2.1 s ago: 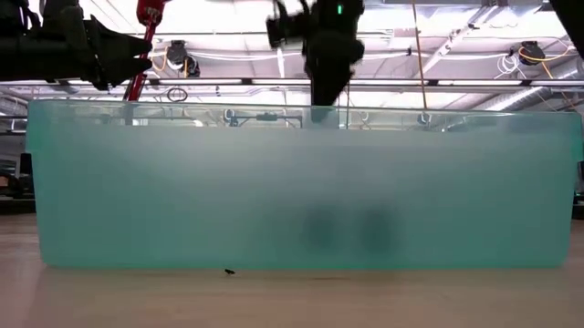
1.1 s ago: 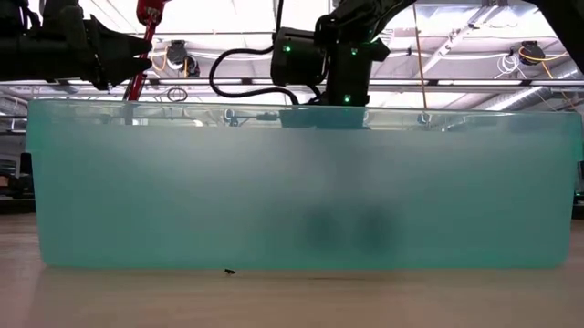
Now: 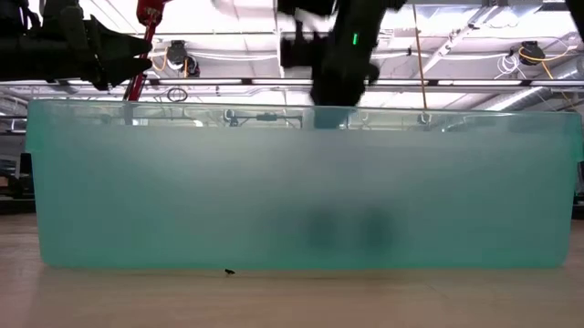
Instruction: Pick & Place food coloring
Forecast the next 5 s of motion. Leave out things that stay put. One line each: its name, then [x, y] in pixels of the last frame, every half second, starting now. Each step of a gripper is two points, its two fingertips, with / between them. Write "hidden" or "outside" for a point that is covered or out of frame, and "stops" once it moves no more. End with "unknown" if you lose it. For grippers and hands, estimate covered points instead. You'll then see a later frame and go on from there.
food coloring bottle: hidden hidden [367, 187] [364, 204] [361, 221] stops
robot's right gripper: [315, 142]/[314, 141] [318, 2]/[315, 6] [374, 148]/[368, 147] [371, 198]/[366, 196] [371, 172]/[353, 168] outside outside [407, 2]/[410, 6] [415, 37]/[411, 44] [442, 20]/[440, 28] [427, 85]/[427, 89]

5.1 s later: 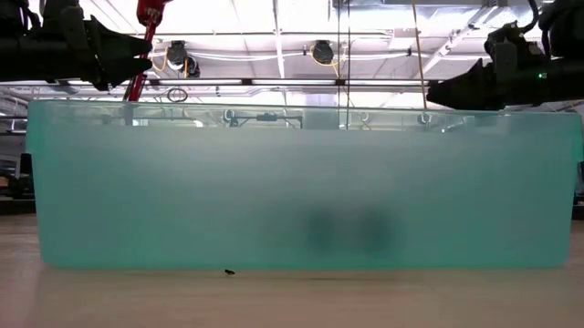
robot's left gripper: [156, 62]/[156, 45] [156, 62]/[156, 45] [156, 62]/[156, 45] [155, 57]/[152, 31] [156, 90]/[165, 76] [163, 111]/[168, 91] [177, 135]/[193, 128] [192, 184]/[199, 185] [186, 201]/[190, 210] [178, 211]/[180, 216] [185, 212]/[186, 216]
robot's right gripper: [428, 92]/[428, 96] [436, 90]/[436, 94] [438, 100]/[437, 104] stops

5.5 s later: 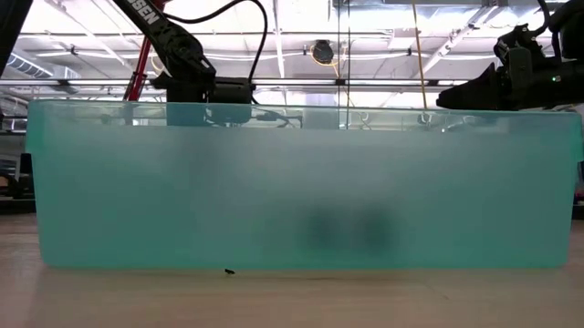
red food coloring bottle: hidden hidden hidden [271, 98] [286, 167] [291, 213] [292, 222] stops
robot's left gripper: [188, 212]/[189, 216] [189, 213]/[189, 215] [214, 132]/[213, 131] [278, 111]/[274, 110] [295, 155]/[292, 155] [292, 200]/[289, 202] [290, 208]/[284, 209] [274, 162]/[266, 159] [277, 126]/[286, 126] [248, 166]/[252, 167] [244, 196]/[247, 200]

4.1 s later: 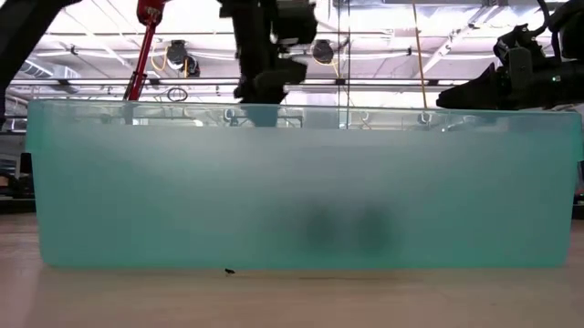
dark food coloring bottle: hidden hidden hidden hidden hidden hidden hidden [264, 116] [256, 190] [260, 214] [261, 223]
robot's left gripper: [264, 137]/[271, 138] [245, 174]/[248, 176] [242, 199]/[245, 203] [247, 202]/[250, 207] [247, 202]/[249, 207] [246, 203]/[248, 206] [249, 190]/[249, 191] [272, 122]/[270, 122] [264, 175]/[261, 176] [262, 206]/[257, 210] [268, 128]/[264, 124]

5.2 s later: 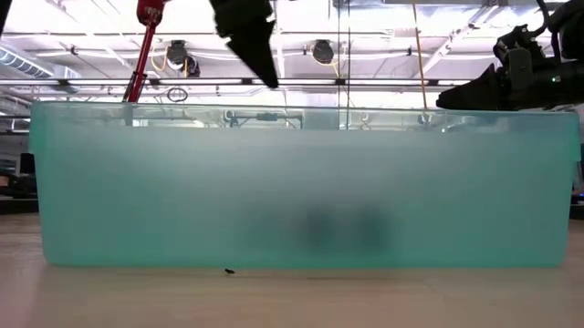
red food coloring bottle: hidden hidden hidden hidden hidden [277, 96] [255, 126] [248, 204] [251, 223] stops
robot's left gripper: [278, 86]/[280, 90] [290, 154]/[295, 156] [285, 202]/[289, 208] [283, 203]/[286, 208] [287, 199]/[288, 200] [288, 87]/[286, 86] [250, 119]/[243, 119] [256, 195]/[252, 198] [258, 198]/[248, 205] [270, 159]/[262, 161] [222, 115]/[226, 116]

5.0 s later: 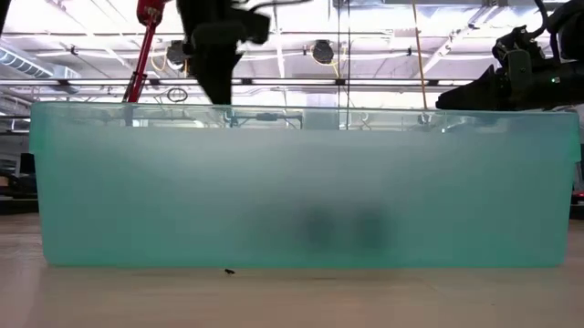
green food coloring bottle: hidden hidden hidden hidden hidden hidden hidden [215, 118] [216, 204] [219, 224] [219, 224]
robot's left gripper: [222, 115]/[226, 116] [202, 175]/[208, 176] [207, 180]/[215, 181] [201, 209]/[207, 214] [204, 208]/[209, 213] [206, 210]/[207, 211] [206, 154]/[206, 153] [238, 80]/[236, 76] [222, 211]/[214, 213] [231, 208]/[216, 211] [236, 139]/[224, 130]

